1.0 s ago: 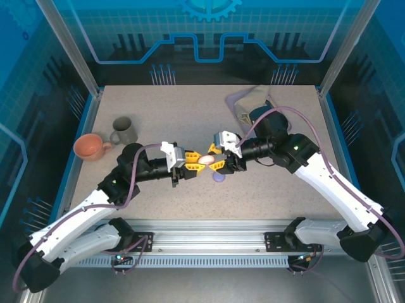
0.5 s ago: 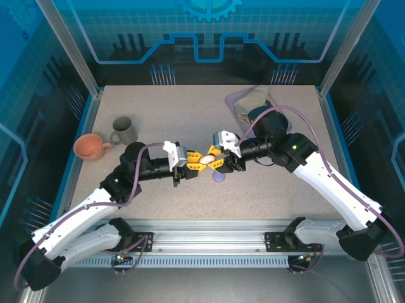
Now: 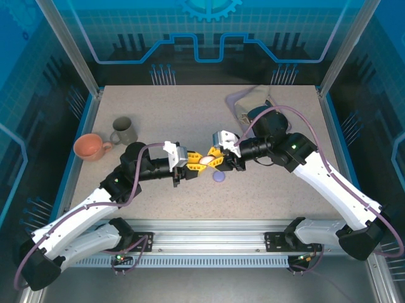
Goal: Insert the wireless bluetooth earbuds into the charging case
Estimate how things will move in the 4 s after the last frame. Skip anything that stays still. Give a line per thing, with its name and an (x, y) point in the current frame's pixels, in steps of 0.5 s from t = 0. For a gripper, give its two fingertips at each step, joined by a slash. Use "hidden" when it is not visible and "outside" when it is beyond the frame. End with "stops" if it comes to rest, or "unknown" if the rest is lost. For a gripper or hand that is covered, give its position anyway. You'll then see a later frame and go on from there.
pink round charging case: (207, 160) (211, 157) (207, 179) (200, 188) stops
robot's left gripper: (205, 161)/(206, 165) (193, 152)/(200, 172) (171, 147)/(185, 165) (171, 148)/(185, 166) (173, 149)/(187, 166) (170, 141)/(190, 158) (143, 139)/(166, 141) (139, 141)/(161, 143) (135, 144)/(156, 145)
robot's right gripper: (210, 164)/(209, 158) (213, 157)/(214, 153) (207, 178)/(209, 176) (197, 189)/(199, 186) (196, 192)/(201, 187) (203, 167)/(212, 155) (249, 148)/(269, 138) (267, 148)/(288, 146) (261, 145)/(282, 142)

